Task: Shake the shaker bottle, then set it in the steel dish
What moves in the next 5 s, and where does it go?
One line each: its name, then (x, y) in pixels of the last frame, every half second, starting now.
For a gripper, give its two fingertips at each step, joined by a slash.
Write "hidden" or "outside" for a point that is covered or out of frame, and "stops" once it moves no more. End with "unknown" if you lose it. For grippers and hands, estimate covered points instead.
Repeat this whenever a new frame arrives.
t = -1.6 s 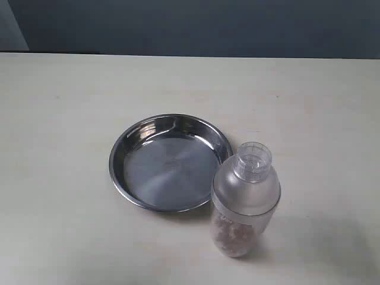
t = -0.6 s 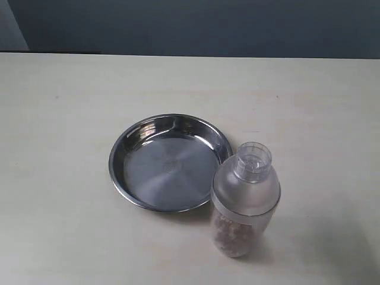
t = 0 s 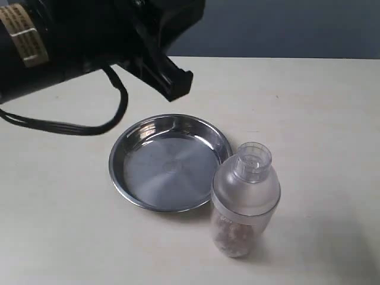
clear plastic shaker bottle: (245, 199) (245, 199) (245, 198) (244, 196) (245, 196) (246, 180) (243, 123) (177, 21) (163, 47) (163, 44) (156, 38)
robot's left gripper: outside (232, 47)/(281, 104) (249, 150)/(271, 206) (246, 178)/(263, 235) (260, 184)/(277, 242) (259, 183)/(277, 227) (257, 143)/(282, 188) (167, 31)/(217, 51) (159, 40)/(207, 63) (156, 19)/(208, 36) (143, 28)/(194, 43)

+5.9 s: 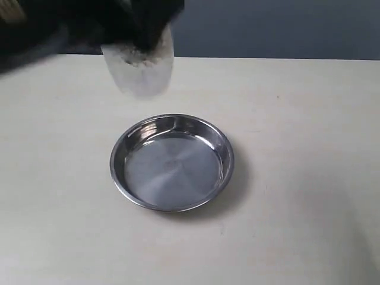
clear plastic shaker bottle: (142, 27) (146, 69) (152, 89) (157, 64) (158, 49) (159, 73) (161, 98) (158, 56) (160, 67) (155, 47) (160, 55)
robot's left gripper: outside/(188, 8) (142, 87)/(186, 104) (144, 45)/(193, 63) (153, 80)/(198, 95) (158, 73)/(203, 94) (158, 49)/(206, 69) (155, 74)/(201, 93) (154, 77)/(200, 100) (149, 9)/(203, 26) (155, 94)/(198, 117) (156, 79)/(201, 101)

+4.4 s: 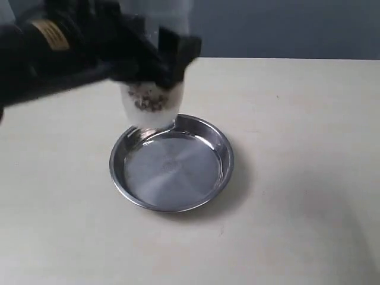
clear plastic shaker bottle: (156, 48) (155, 46) (180, 91) (197, 89) (170, 58) (153, 93) (161, 67) (174, 21) (177, 15) (177, 20) (170, 83)
robot's left gripper: (153, 42)/(203, 60) (152, 34)/(203, 52) (141, 76)/(186, 87) (195, 82)/(239, 110) outside (153, 49)/(201, 60) (164, 57)/(210, 77) (174, 3)/(228, 16) outside (166, 82)/(210, 103) (177, 30)/(227, 50)

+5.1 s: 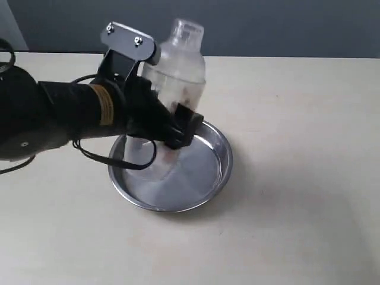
clear plastic shaker bottle: (168, 99) (160, 52) (160, 41) (163, 21) (166, 57) (157, 66) (155, 22) (162, 45) (162, 35) (174, 47) (186, 95)
robot's left gripper: (166, 87)/(209, 107) (158, 41)/(205, 63) outside (163, 3)/(216, 21) (152, 79)/(197, 99) outside outside/(209, 16) outside (161, 80)/(205, 101) (166, 43)/(207, 58) (186, 87)/(220, 103)

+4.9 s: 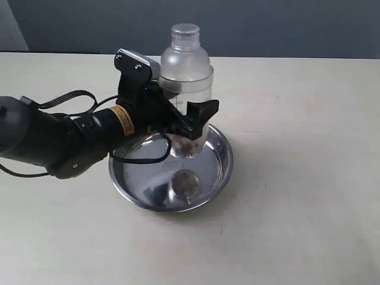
clear plastic shaker bottle: (186, 91) (188, 110) (185, 121) (181, 120) (179, 120) stops
robot's left gripper: (186, 84)/(220, 101) (188, 101)/(218, 122) (185, 104)/(218, 130) (182, 95)/(215, 122) (183, 89)/(215, 116) (178, 64)/(214, 94) (131, 10)/(141, 16) outside outside outside outside

